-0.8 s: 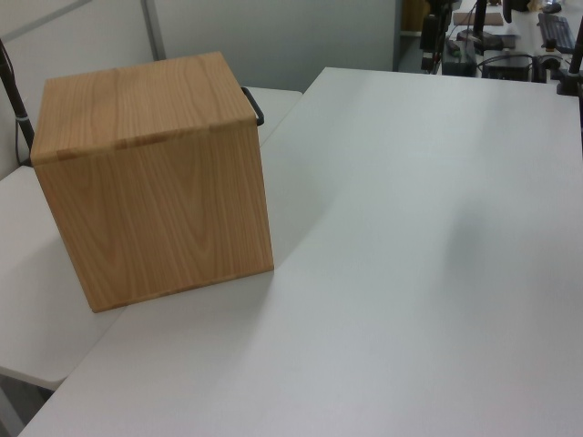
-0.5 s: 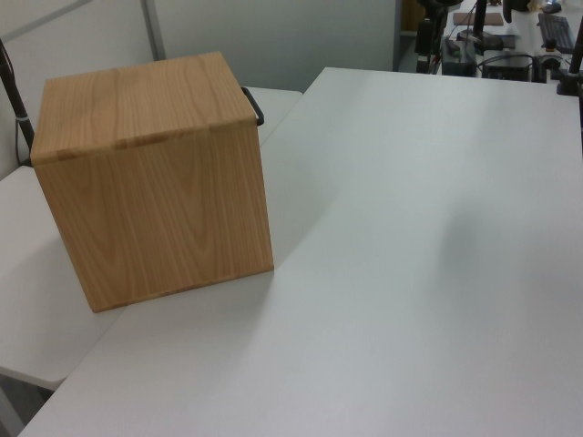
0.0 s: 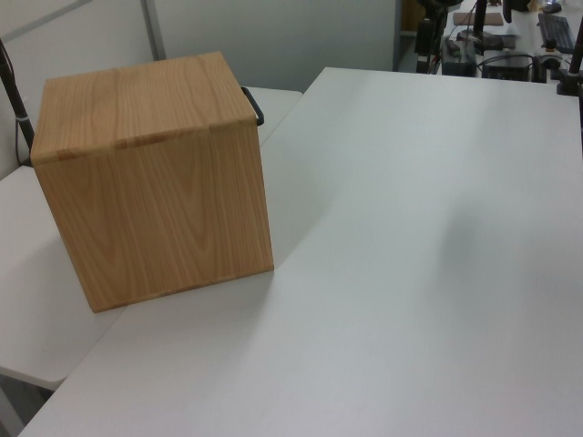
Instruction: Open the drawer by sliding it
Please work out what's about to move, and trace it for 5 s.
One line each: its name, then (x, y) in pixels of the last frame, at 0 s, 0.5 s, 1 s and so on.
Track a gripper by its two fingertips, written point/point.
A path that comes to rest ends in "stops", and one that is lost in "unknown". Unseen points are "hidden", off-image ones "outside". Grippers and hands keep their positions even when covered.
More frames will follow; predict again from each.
wooden drawer with black handle: (185, 141) (185, 141) (185, 141) (185, 141) (185, 141) (185, 141) (185, 141) (185, 141) (190, 140) (199, 138) (213, 135)
gripper: (431, 56)/(421, 73) (431, 56)/(421, 73) (410, 65)/(383, 69) (349, 86)/(317, 69) (286, 108)/(265, 90) (262, 109)/(252, 100) (254, 116)/(246, 108) (252, 113)/(246, 108) (256, 112)/(251, 107) (267, 110)/(261, 105) (281, 107)/(275, 103)

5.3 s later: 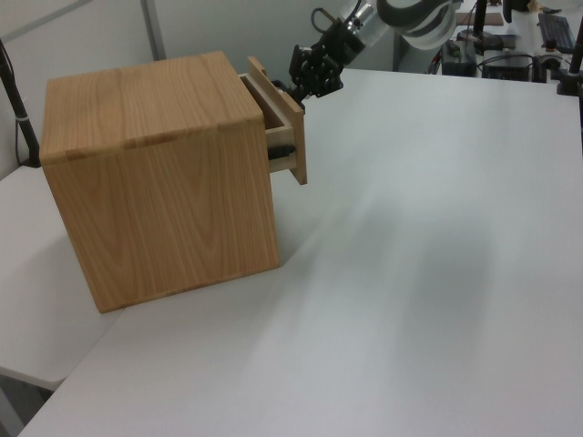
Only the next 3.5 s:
wooden drawer with black handle: (223, 133) (243, 129) (262, 124) (281, 119) (302, 113) (313, 111) stops
gripper: (291, 105)/(285, 101) (309, 101)/(303, 98) (330, 96)/(325, 93) (342, 94)/(337, 91) (369, 87)/(365, 85) (380, 82)/(374, 79) (391, 74)/(371, 64) (417, 49)/(395, 40)

